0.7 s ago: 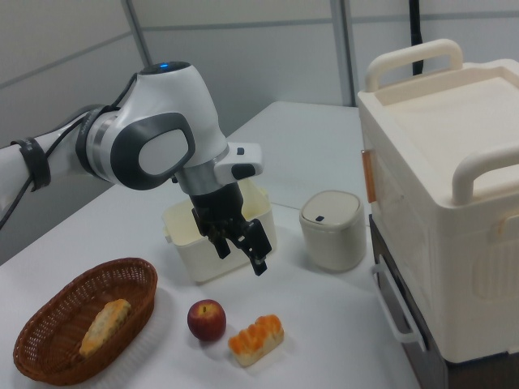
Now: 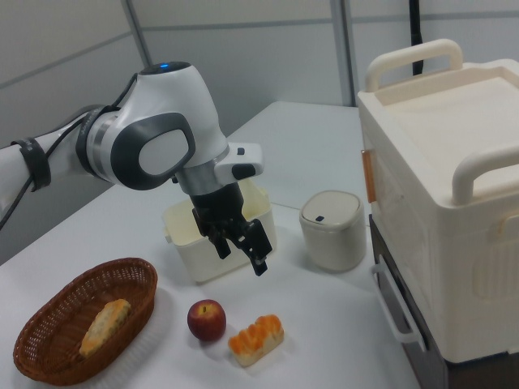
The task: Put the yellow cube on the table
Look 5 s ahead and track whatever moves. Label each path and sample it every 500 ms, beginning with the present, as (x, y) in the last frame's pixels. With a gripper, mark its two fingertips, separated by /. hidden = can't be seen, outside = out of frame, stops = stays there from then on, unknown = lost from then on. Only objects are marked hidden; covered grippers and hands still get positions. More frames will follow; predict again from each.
gripper: (262, 273)/(229, 258) (262, 273)/(229, 258) (264, 273)/(231, 259) (264, 273)/(231, 259) (246, 293)/(214, 280) (251, 291)/(219, 278) (256, 289)/(224, 275) (257, 287)/(225, 273) (265, 286)/(232, 272) (276, 291)/(241, 277) (311, 309)/(269, 293)

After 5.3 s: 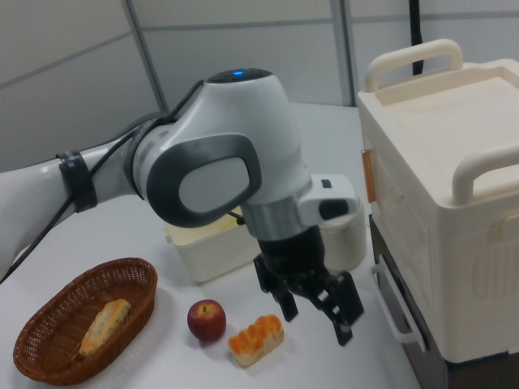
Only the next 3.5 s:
yellow cube: hidden hidden hidden hidden hidden hidden (348, 376) (300, 344)
gripper: (345, 340)/(296, 320) outside outside outside outside outside (368, 383)/(338, 365) (337, 349)/(298, 325)

